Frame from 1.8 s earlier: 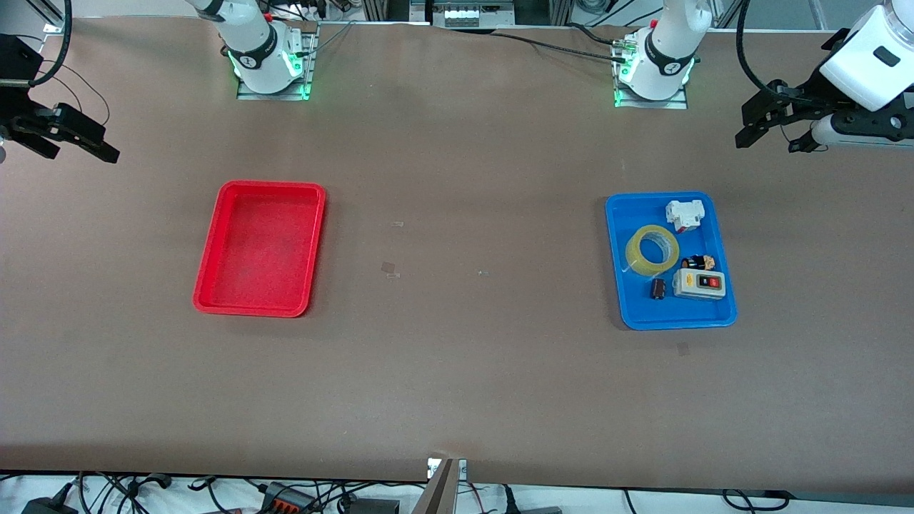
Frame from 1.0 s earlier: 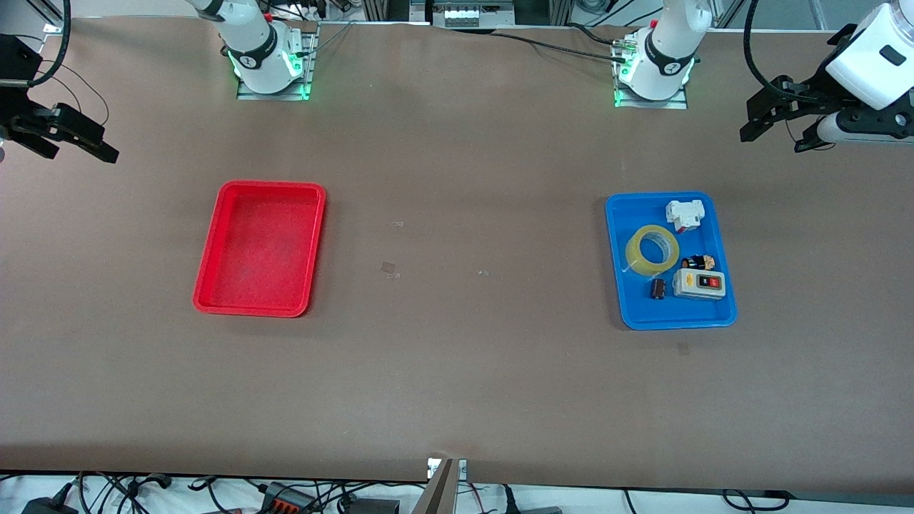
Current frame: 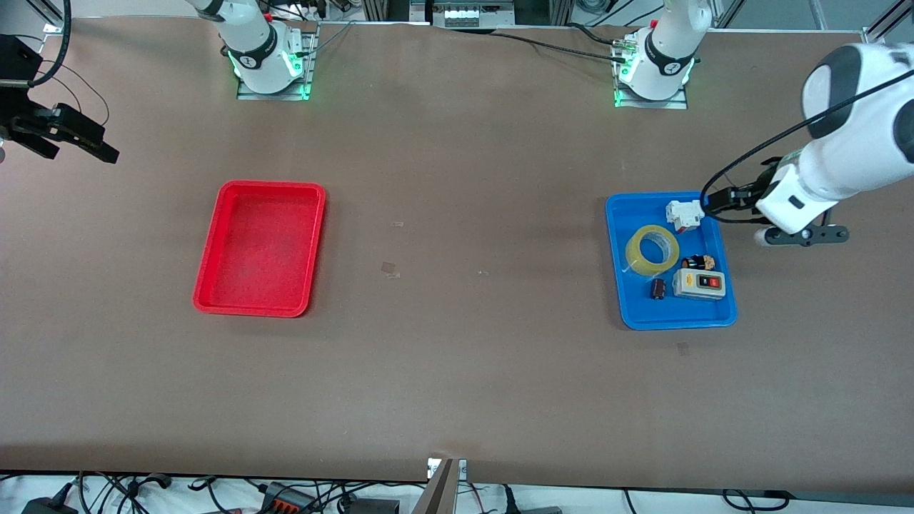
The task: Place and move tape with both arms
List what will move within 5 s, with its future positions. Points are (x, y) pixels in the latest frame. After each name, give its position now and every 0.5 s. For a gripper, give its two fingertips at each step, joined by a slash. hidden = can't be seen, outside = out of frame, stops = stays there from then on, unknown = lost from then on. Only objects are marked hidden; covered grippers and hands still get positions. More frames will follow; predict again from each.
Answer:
yellow tape roll: (651, 250) (651, 250) (651, 250) (651, 250) (651, 250) (651, 250) (650, 250) (647, 252) (659, 244) (596, 214) (536, 197)
robot's left gripper: (712, 210)/(758, 208) (679, 231)/(719, 229) (666, 248)/(703, 247) (660, 251)/(696, 250) (654, 252)/(689, 251) (653, 252)/(686, 252) (657, 252)/(676, 252) (661, 253)/(669, 253) (677, 249)/(686, 248) (618, 213)/(628, 213) (552, 195)/(561, 195)

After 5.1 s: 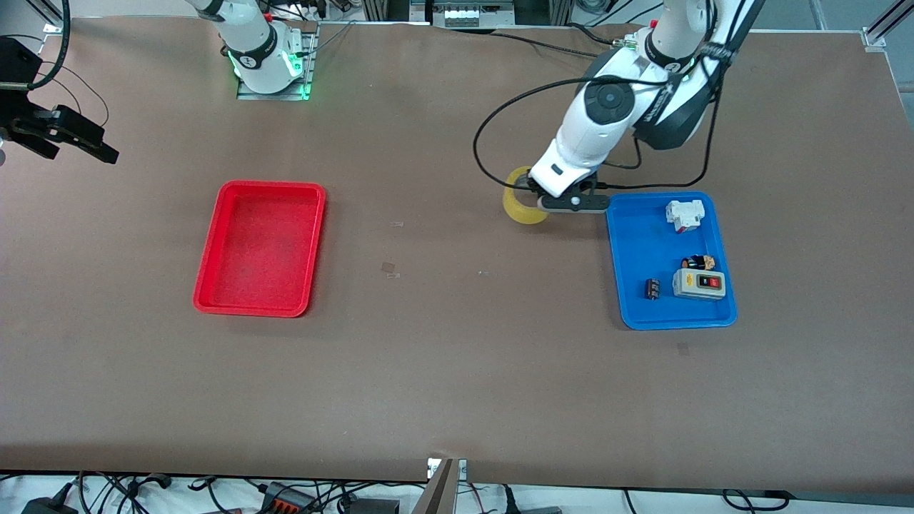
yellow tape roll: (528, 196) (491, 209) (468, 219) (463, 228) stops
robot's left gripper: (544, 195)/(554, 195) (503, 210)/(512, 209) (482, 215)/(490, 215) (474, 222)/(486, 221) (461, 225)/(494, 223) (500, 239)/(541, 231) (573, 240)/(619, 232) (674, 231)/(728, 220) (745, 223)/(797, 213) (774, 174)/(830, 165) (757, 167)/(814, 162)
robot's right gripper: (46, 147)/(105, 154) (47, 149)/(106, 156) (48, 152)/(106, 159) (47, 152)/(105, 160) (48, 152)/(106, 160) (88, 162)/(146, 165) (235, 199)/(289, 199) (366, 224)/(411, 224) (417, 223)/(456, 224) (425, 224)/(461, 224) (426, 226)/(460, 227)

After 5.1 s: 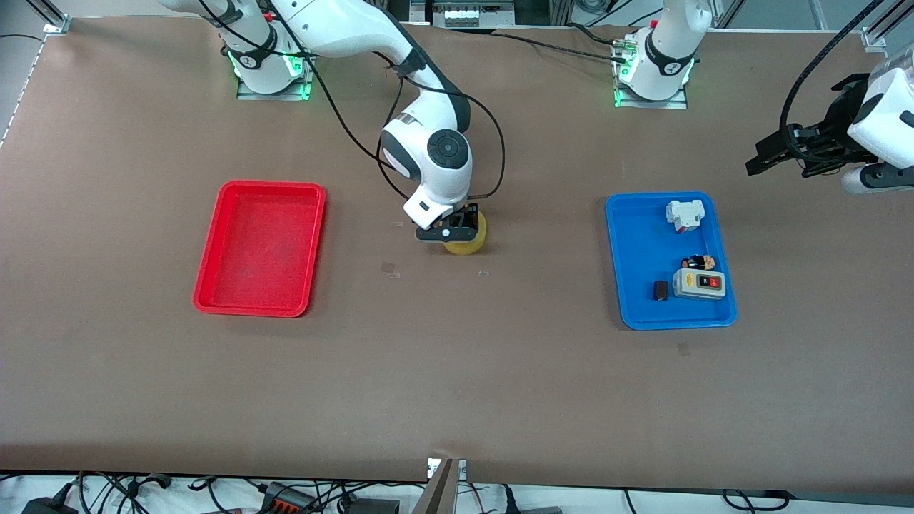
yellow tape roll: (463, 230) (464, 230) (441, 237) (343, 241) (278, 236) (261, 239) stops
robot's right gripper: (426, 227)/(461, 227) (440, 231)/(449, 231) (422, 234)/(432, 235) (313, 240)/(323, 242) (243, 235)/(253, 235) (236, 240)/(246, 240) (231, 243)/(248, 242) (198, 237)/(237, 236) (122, 213)/(172, 213) (57, 164)/(113, 168) (46, 153)/(104, 157)

